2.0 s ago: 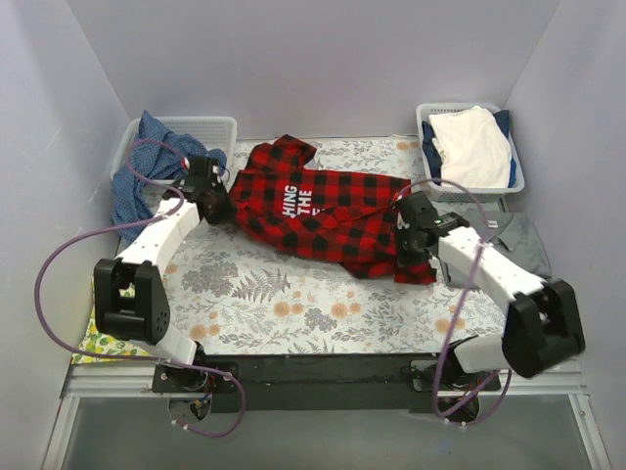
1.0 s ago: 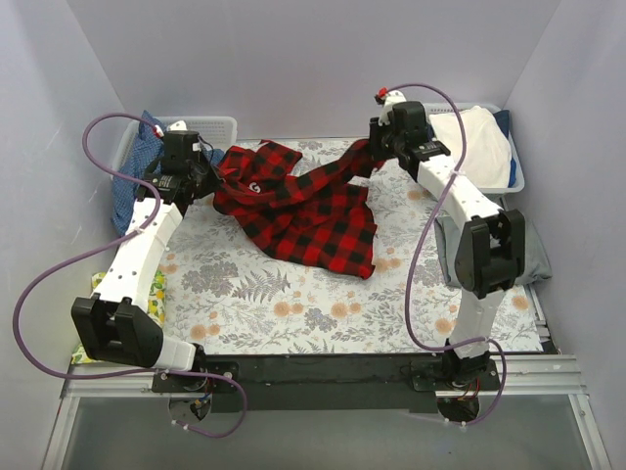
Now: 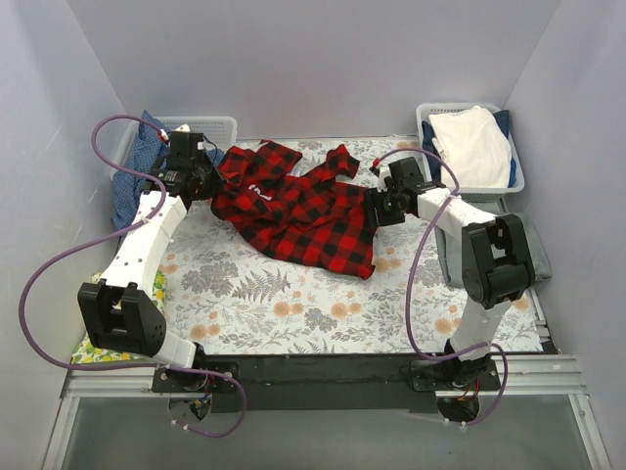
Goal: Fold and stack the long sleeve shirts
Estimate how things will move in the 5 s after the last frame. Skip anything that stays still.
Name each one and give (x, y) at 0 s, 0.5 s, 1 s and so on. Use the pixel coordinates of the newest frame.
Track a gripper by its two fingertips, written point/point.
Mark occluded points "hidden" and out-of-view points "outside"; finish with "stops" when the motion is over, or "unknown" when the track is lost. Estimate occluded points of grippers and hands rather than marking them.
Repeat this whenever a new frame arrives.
red and black plaid shirt: (299, 210) (300, 209) (310, 200) (311, 169) (314, 146) (323, 191) (315, 180) (302, 172) (299, 173) (299, 173) (291, 190)
robot's left gripper: (220, 185)/(222, 184) (219, 185)/(221, 184) (207, 159)/(209, 157) (183, 119)/(186, 118) (122, 55)/(125, 54) (195, 61)/(198, 61) (237, 114)/(239, 113) (230, 148)/(253, 138) (241, 237)/(263, 227) (251, 244)/(253, 243) (219, 239)/(221, 238)
robot's right gripper: (364, 227)/(379, 224) (370, 230)/(370, 230) (403, 190)/(403, 190) (462, 147)/(462, 147) (553, 78)/(553, 78) (503, 44)/(503, 44) (444, 94)/(444, 94) (409, 119)/(438, 123) (370, 180)/(397, 178) (368, 190)/(395, 188) (373, 195)/(401, 195)

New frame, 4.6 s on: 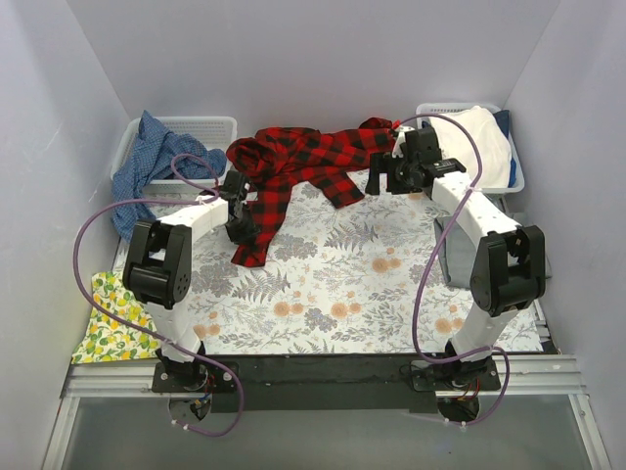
red and black plaid shirt: (299, 173) (290, 192) (281, 210) (293, 210) (305, 209) (307, 179) (304, 141) (298, 113) (293, 85) (297, 108) (310, 169)
robot's left gripper: (251, 244)/(254, 243) (222, 237)/(224, 236) (203, 284)/(204, 283) (195, 276)/(197, 274) (152, 191)/(153, 189) (117, 53)/(119, 51) (3, 20)/(6, 17) (175, 22)/(177, 21) outside (171, 150)/(173, 149) (195, 217)/(197, 215)
robot's right gripper: (367, 190)/(395, 188) (372, 194)/(401, 194) (362, 190)/(386, 190) (367, 194)/(367, 194) (408, 150)/(408, 150) (420, 117)/(420, 117) (429, 129)/(429, 129) (388, 106)/(388, 106) (420, 60)/(420, 60) (384, 191)/(384, 191) (388, 253)/(389, 254)

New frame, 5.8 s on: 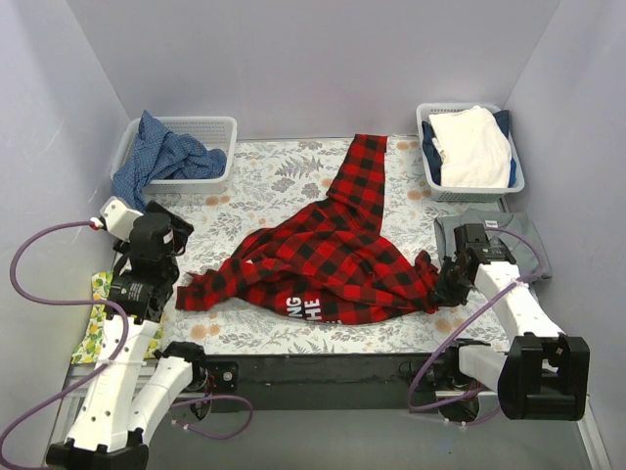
red and black plaid shirt: (328, 259) (323, 260) (323, 260) (321, 256) (304, 232) (296, 222) (296, 221) (299, 218) (297, 210) stops
robot's left gripper: (156, 238)/(175, 216) (243, 196)/(263, 188) (311, 213)/(327, 210) (312, 219)/(327, 216) (256, 196)/(268, 189) (254, 195)/(266, 188) (255, 193)/(268, 187) (256, 191)/(269, 185) (257, 175)/(275, 169) (268, 183)/(288, 178) (271, 198)/(292, 194)
robot's right gripper: (432, 301)/(436, 303) (445, 272)/(458, 279) (442, 252)/(454, 257) (423, 253)/(437, 257) (410, 233)/(423, 235) (382, 219)/(394, 220) (386, 217)/(386, 217) (402, 167)/(402, 167) (395, 151)/(418, 155) (383, 203)/(400, 204) (370, 201)/(386, 203)

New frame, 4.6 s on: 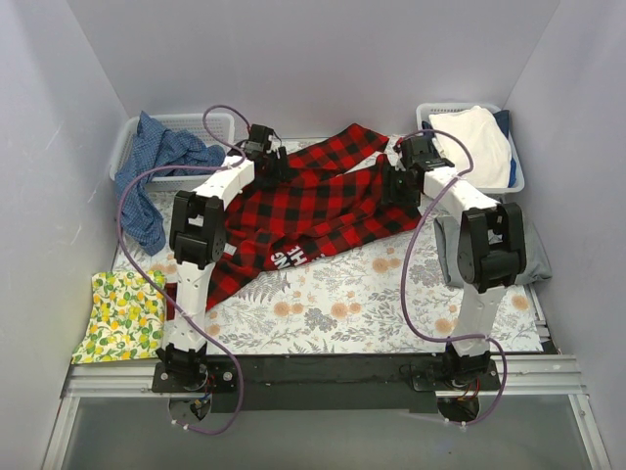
red and black plaid shirt: (296, 209) (296, 209) (298, 209) (307, 216) (319, 226) (318, 227) (318, 227) (318, 227) (318, 225) (319, 221) (316, 220)
robot's left gripper: (269, 186)/(289, 182) (270, 197)/(291, 194) (267, 184)/(288, 179) (267, 187)/(286, 183) (269, 178)/(288, 173) (262, 176)/(283, 170) (221, 201)/(249, 191) (206, 286)/(231, 269) (221, 294)/(222, 293) (196, 237)/(197, 236) (167, 264)/(169, 263)
robot's right gripper: (381, 205)/(399, 206) (370, 201)/(386, 203) (378, 201)/(378, 201) (413, 253)/(413, 253) (418, 308)/(418, 308) (418, 307)/(418, 307) (409, 295)/(409, 295) (409, 295)/(409, 295) (409, 296)/(409, 296) (407, 289)/(407, 289) (413, 285)/(413, 285)

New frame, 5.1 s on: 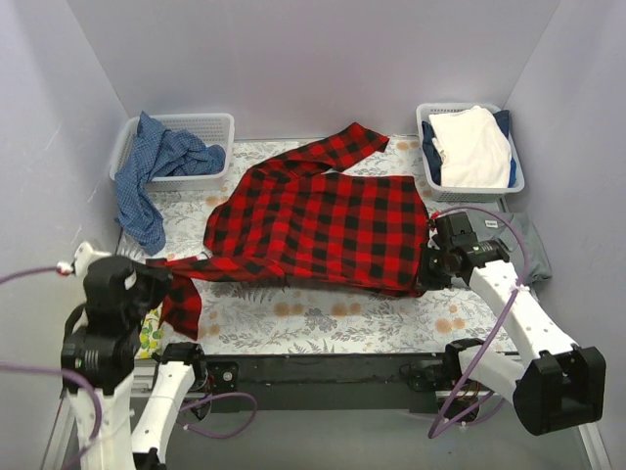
red and black plaid shirt: (313, 223) (313, 238) (316, 233) stops
robot's left gripper: (165, 268)/(166, 266) (160, 262)/(162, 260) (167, 219)/(171, 216) (191, 250)/(207, 240) (192, 281)/(205, 268) (173, 279)/(184, 264) (180, 268)/(182, 265) (167, 209)/(170, 206) (257, 157)/(260, 155) (332, 141)/(336, 140) (242, 184)/(262, 173)
robot's right gripper: (413, 286)/(413, 286) (417, 301)/(417, 301) (422, 270)/(422, 270) (417, 271)/(417, 271) (414, 270)/(414, 270) stops

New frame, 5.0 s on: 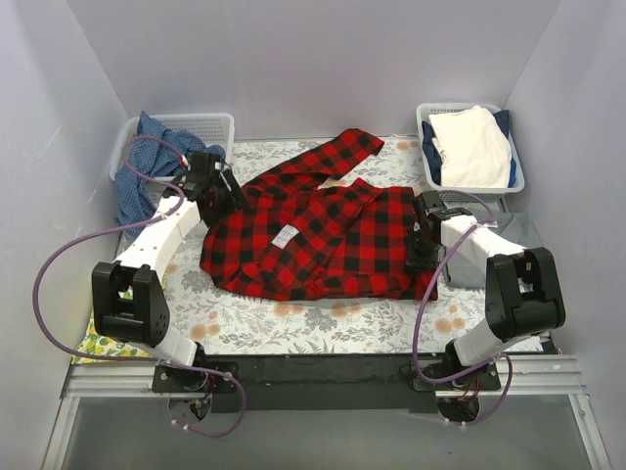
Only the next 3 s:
robot's left gripper: (223, 218)/(244, 206) (195, 274)/(213, 257) (211, 271)/(213, 268) (189, 257)/(191, 255) (183, 244)/(201, 229) (261, 243)/(280, 236) (280, 238)/(282, 238)
robot's right gripper: (410, 272)/(410, 272) (409, 273)/(409, 273) (409, 275)/(409, 275) (407, 267)/(407, 267) (404, 255)/(404, 255) stops

